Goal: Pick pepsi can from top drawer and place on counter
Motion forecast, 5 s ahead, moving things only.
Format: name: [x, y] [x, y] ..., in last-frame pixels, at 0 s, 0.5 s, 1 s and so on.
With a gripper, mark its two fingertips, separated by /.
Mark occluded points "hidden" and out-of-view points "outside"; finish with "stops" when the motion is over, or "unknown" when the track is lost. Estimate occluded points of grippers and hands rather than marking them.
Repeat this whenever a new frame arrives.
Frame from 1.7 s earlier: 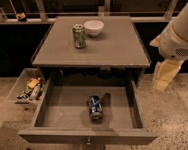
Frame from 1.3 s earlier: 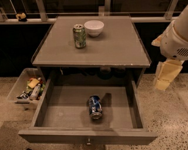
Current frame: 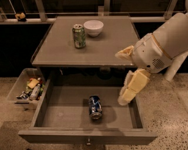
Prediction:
robot gripper: [122, 102]/[116, 55] [110, 97]/[110, 48] [110, 96]/[109, 48] [101, 95]/[101, 48] [89, 98]/[91, 55] [84, 103]/[87, 65] [86, 104]/[90, 68] [89, 101]/[93, 68] [93, 99]/[96, 69] [95, 99]/[98, 70] [95, 102]/[98, 73]

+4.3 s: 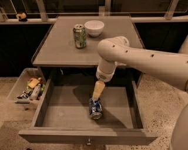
blue pepsi can: [95, 107] [95, 107] [95, 107] [95, 107] [95, 107] [95, 107] [95, 107] [95, 107] [95, 107] [95, 114] [96, 114]
robot gripper: [95, 99]/[98, 69] [95, 101]/[98, 71] [95, 105]/[98, 75] [91, 114]/[96, 84] [88, 121]/[94, 90] [85, 121]/[92, 91] [77, 122]/[87, 94] [77, 121]/[87, 93] [76, 119]/[86, 93] [76, 119]/[87, 96] [82, 123]/[93, 100]

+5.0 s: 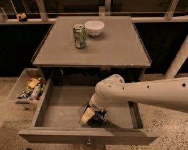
blue pepsi can: [96, 114] [96, 114] [96, 113] [98, 111] [98, 111] [97, 111] [95, 110] [89, 104] [87, 98] [86, 90] [85, 76]
robot gripper: [82, 123]/[93, 100] [83, 122]/[92, 101] [84, 119]/[92, 104] [85, 117]/[92, 106] [85, 117]/[91, 107] [86, 116]/[92, 105] [86, 113]/[91, 103] [79, 110]/[84, 99] [78, 104]/[82, 94] [77, 97]/[81, 87] [76, 83]/[79, 73]

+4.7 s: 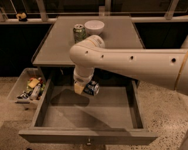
blue pepsi can: [87, 87] [84, 70] [85, 55] [85, 45] [93, 44] [104, 41] [110, 37] [113, 42] [115, 41] stops
robot gripper: [78, 93]/[81, 83] [76, 79]/[78, 67] [76, 64]/[79, 52] [77, 53]/[80, 41] [85, 51]/[88, 40] [95, 48]/[99, 37] [102, 44]/[105, 33] [105, 48]/[109, 37] [107, 47]/[112, 37] stops

